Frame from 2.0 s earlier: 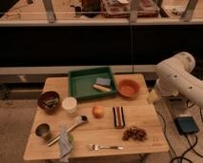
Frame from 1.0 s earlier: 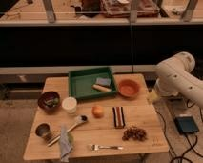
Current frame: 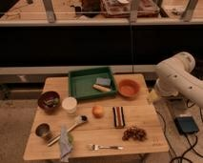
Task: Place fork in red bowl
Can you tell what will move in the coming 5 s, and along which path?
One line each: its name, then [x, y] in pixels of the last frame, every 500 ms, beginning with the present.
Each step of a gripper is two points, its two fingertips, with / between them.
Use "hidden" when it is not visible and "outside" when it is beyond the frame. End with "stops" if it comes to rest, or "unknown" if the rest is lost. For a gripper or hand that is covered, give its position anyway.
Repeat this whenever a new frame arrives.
robot's right gripper: [173, 95]/[150, 103] [173, 95]/[150, 103] [168, 98]/[146, 106] [162, 104]/[141, 114] [154, 108]/[137, 123] [141, 112]/[132, 134] [133, 114]/[127, 140] [119, 125]/[119, 154] [117, 126]/[119, 155] [106, 130]/[108, 158] [105, 133]/[106, 160]

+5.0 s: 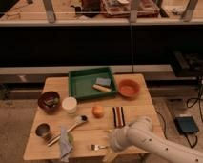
silver fork: [106, 147] [106, 147] [106, 147] [106, 147] [106, 148] [106, 148] [106, 148] [106, 148] [106, 148] [106, 147] [106, 143]
robot's right gripper: [105, 133]/[106, 160] [106, 135]/[105, 161] [107, 134]/[106, 161] [106, 138]/[106, 156] [106, 138]/[106, 156] [105, 141]/[105, 153] [105, 146]/[105, 148] [106, 147]/[106, 148] [106, 147]/[106, 148] [106, 147]/[106, 148] [106, 143]/[106, 144]

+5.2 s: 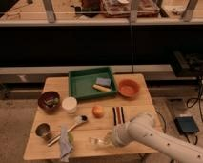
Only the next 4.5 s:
silver fork: [107, 142] [124, 128] [133, 111] [143, 95] [137, 88] [139, 92] [140, 96] [143, 101] stops
red bowl: [128, 88] [128, 88] [128, 88] [128, 88] [128, 88] [130, 89] [132, 90] [134, 91] stops
robot's right gripper: [107, 141]/[107, 143] [123, 126]/[123, 127] [142, 112]/[141, 113] [142, 94]/[142, 95] [137, 87]/[136, 88] [140, 87]/[132, 94] [140, 84]/[129, 96] stops

